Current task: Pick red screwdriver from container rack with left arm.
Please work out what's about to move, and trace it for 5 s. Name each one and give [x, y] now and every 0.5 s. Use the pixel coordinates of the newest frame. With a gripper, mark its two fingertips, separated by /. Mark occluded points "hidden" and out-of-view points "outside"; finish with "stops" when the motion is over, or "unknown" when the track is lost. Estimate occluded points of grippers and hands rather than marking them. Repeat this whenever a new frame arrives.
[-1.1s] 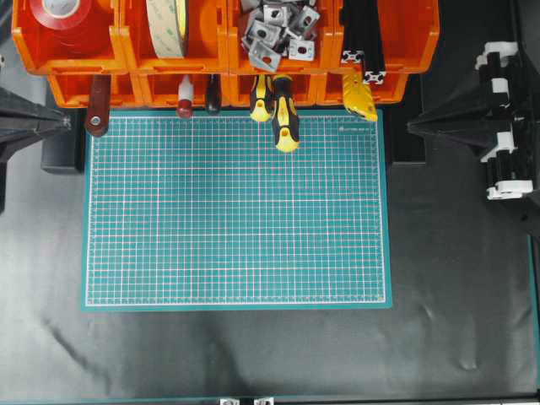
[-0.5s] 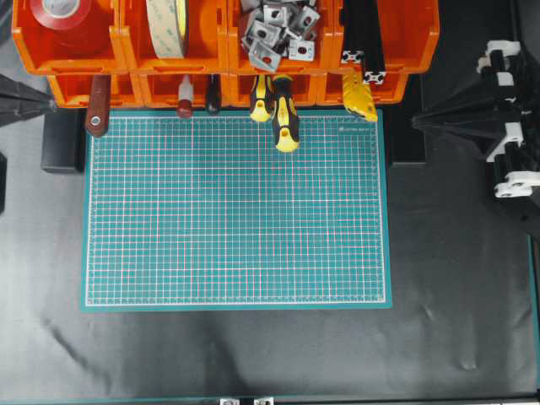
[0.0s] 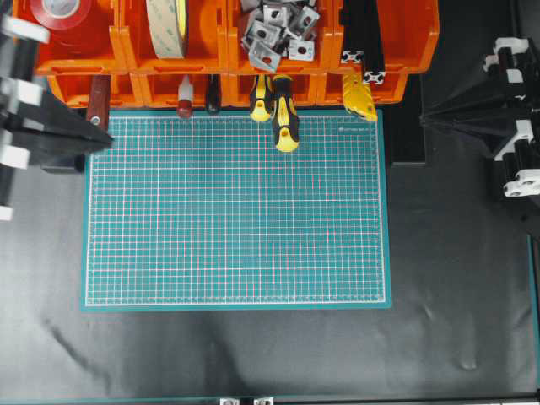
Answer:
red screwdriver: [186, 74] [186, 74] [186, 74] [186, 74] [186, 74] [186, 74] [187, 74] [189, 77] [189, 113] [185, 224] [224, 230]
robot's left gripper: [111, 134]/[110, 141] [144, 132]/[144, 138] [175, 163]/[176, 168] [189, 142]/[189, 147] [192, 99]/[199, 159] [188, 83]/[195, 141] [189, 87]/[194, 135] [193, 99]/[196, 122] [180, 131]/[184, 154] [162, 265]/[163, 287] [213, 292]/[208, 310]
robot's right gripper: [427, 124]/[426, 114] [426, 125]/[425, 115] [426, 134]/[424, 124] [424, 151]/[422, 141] [430, 153]/[429, 143] [436, 153]/[434, 142] [436, 153]/[434, 142] [436, 153]/[434, 142] [436, 153]/[434, 142] [447, 149]/[445, 139] [467, 140]/[464, 130]

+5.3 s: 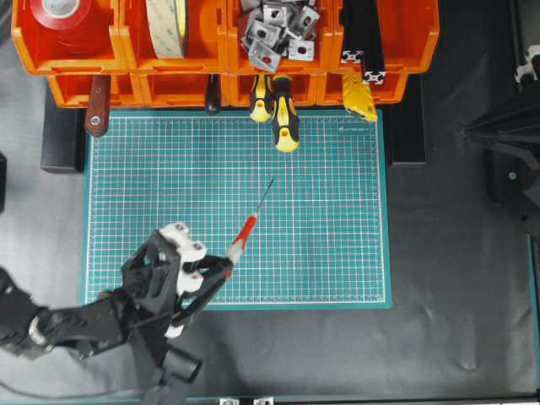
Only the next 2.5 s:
red screwdriver: [246, 233] [249, 224] [252, 215] [259, 216] [269, 223] [280, 231]
robot's left gripper: [231, 264]/[224, 281] [240, 238]/[233, 255] [242, 232]/[234, 249] [246, 224]/[228, 272] [236, 223]/[224, 275] [162, 174]/[162, 242]

